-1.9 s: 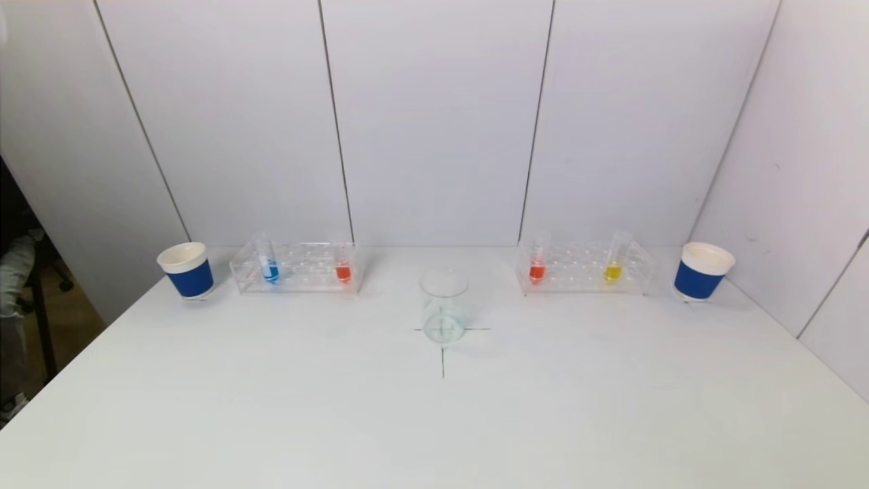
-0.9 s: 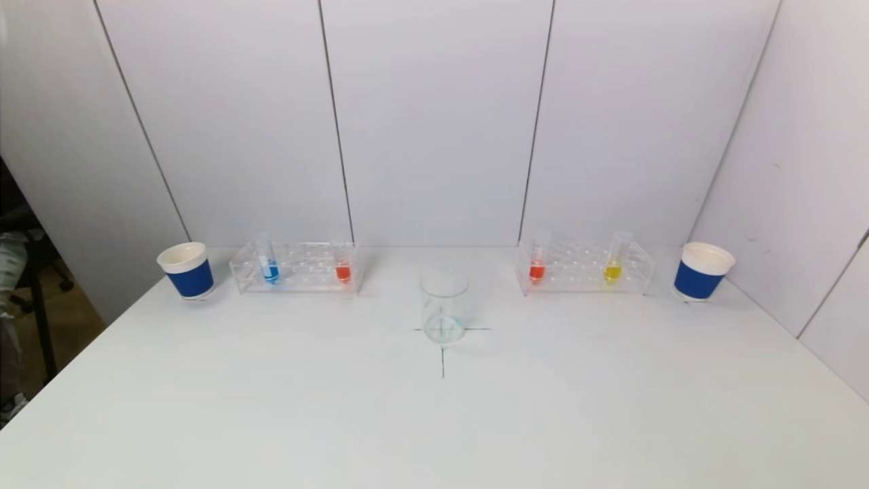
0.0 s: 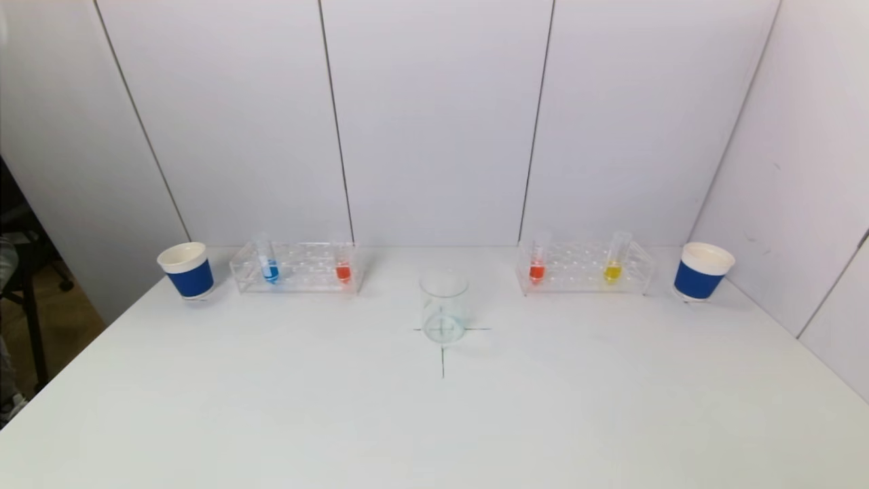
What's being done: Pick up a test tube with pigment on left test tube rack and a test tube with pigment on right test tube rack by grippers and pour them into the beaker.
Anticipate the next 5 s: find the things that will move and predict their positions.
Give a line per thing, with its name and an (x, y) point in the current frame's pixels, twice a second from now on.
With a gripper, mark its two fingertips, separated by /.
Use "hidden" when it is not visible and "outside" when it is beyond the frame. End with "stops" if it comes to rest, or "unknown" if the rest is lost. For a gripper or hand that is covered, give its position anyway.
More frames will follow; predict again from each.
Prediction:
robot's left gripper: outside outside outside/(62, 232) (77, 203)/(167, 202) (136, 208)/(208, 206) (175, 222)/(234, 221) (194, 231)/(249, 231) (209, 235)/(260, 236) (216, 237)/(266, 240) stops

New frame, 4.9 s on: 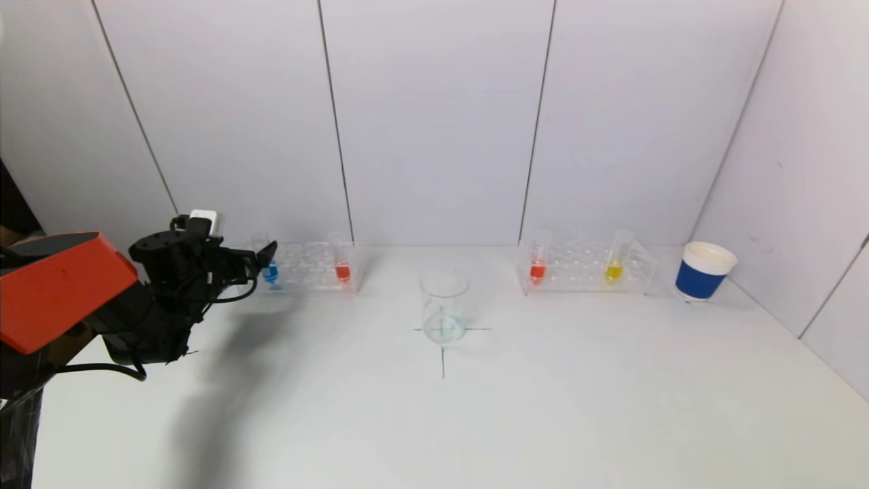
robot's left gripper: (220, 235)/(269, 238) (232, 233)/(280, 237) stops

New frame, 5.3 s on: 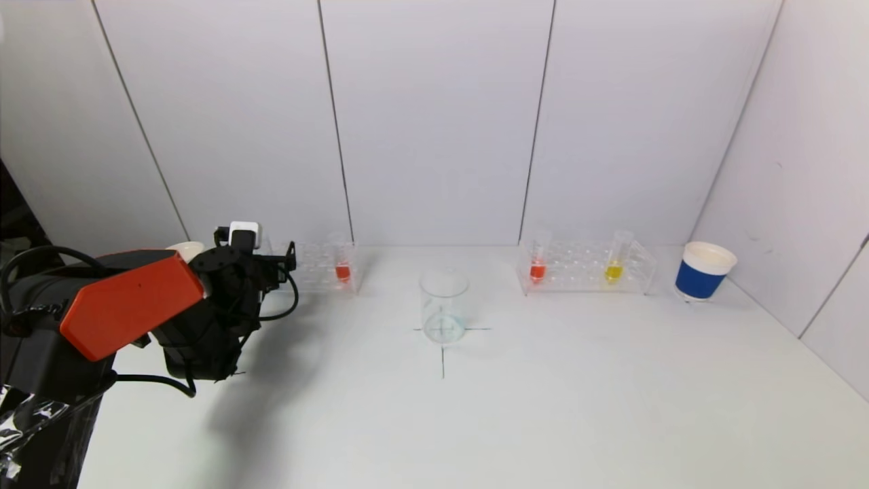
robot's left gripper: (233, 241)/(286, 240) (234, 237)/(286, 237) (234, 238)/(287, 237) (234, 239)/(287, 239) (234, 241)/(286, 241) (233, 241)/(286, 240) (233, 240)/(286, 239) (233, 239)/(286, 238) (236, 238)/(283, 238) (254, 238)/(267, 237) (254, 238)/(266, 237)

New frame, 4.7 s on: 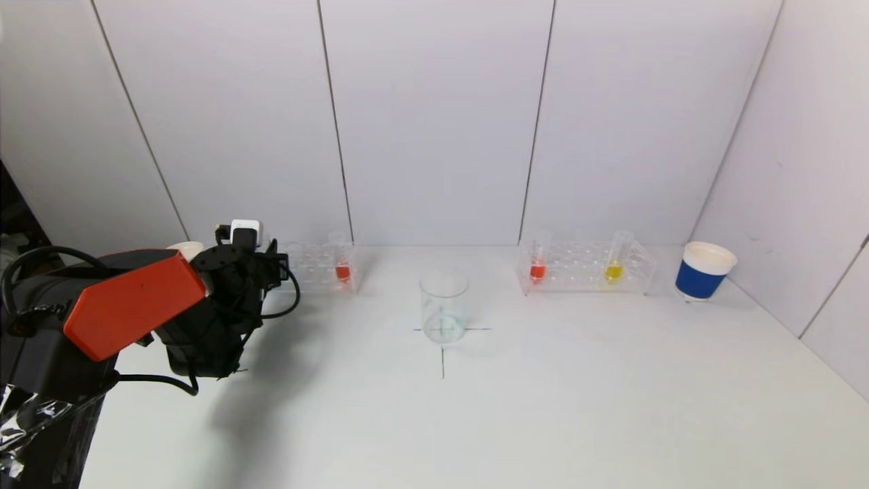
test tube with blue pigment: (267, 261) (267, 260) (260, 244) (250, 225) (236, 193) (238, 153) (283, 119) (335, 136) (383, 154) (400, 175) (417, 196)
robot's left gripper: (254, 238)/(266, 237) (253, 236)/(266, 236) (245, 222)/(259, 222) (237, 202)/(250, 201) (222, 163)/(237, 162) (218, 120)/(235, 121) (275, 80)/(292, 82) (346, 99)/(359, 102) (390, 124)/(400, 130) (415, 152)/(421, 163) (434, 175)/(437, 188)

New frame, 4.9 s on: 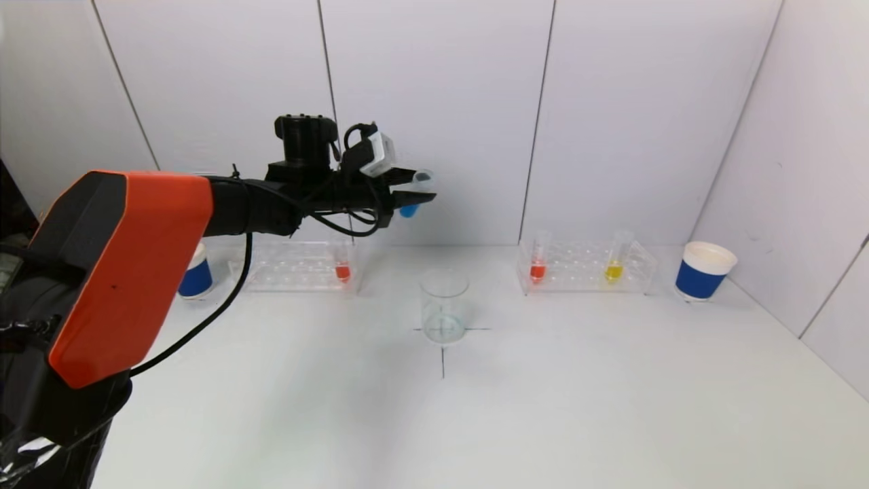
test tube with blue pigment: (415, 194) (429, 209) (425, 209) (424, 211) (422, 213) (422, 218) (423, 222) (426, 225) (426, 221) (425, 217) (425, 212)
robot's left gripper: (431, 171)/(434, 184) (443, 190)/(444, 205) (443, 194)/(444, 209) (443, 195)/(443, 210) (440, 198)/(439, 213) (440, 205)/(439, 219) (440, 213)/(439, 226) (443, 217)/(440, 230) (442, 215)/(440, 227) (442, 210)/(439, 221) (443, 207)/(440, 218)

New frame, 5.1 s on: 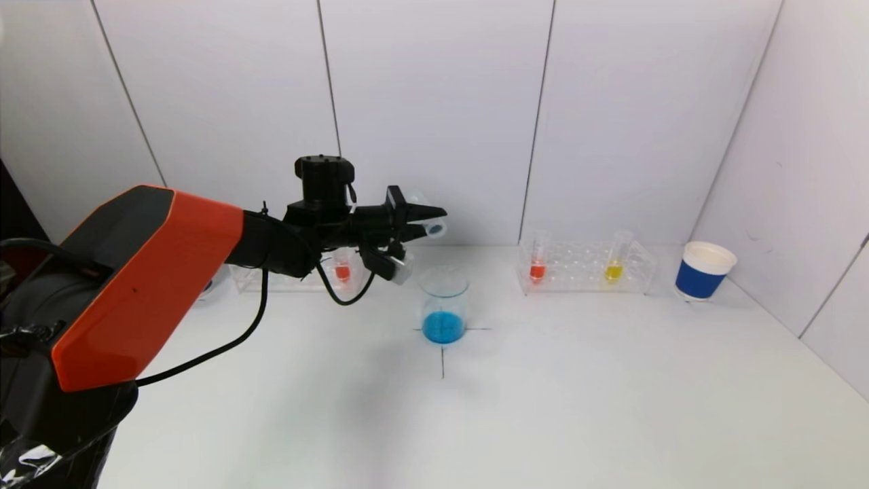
test tube with blue pigment: (425, 212) (425, 209) (408, 174) (390, 136) (372, 98) (278, 63) (175, 52) (97, 83) (92, 122) (89, 162) (114, 189)
robot's left gripper: (443, 207)/(440, 218) (443, 202)/(439, 214) (439, 194)/(437, 207) (420, 141)/(423, 157) (379, 61)/(389, 75) (293, 19)/(309, 30) (169, 8)/(190, 16) (69, 41)/(94, 43) (52, 79)/(76, 79) (68, 128)/(89, 126) (96, 164)/(115, 162)

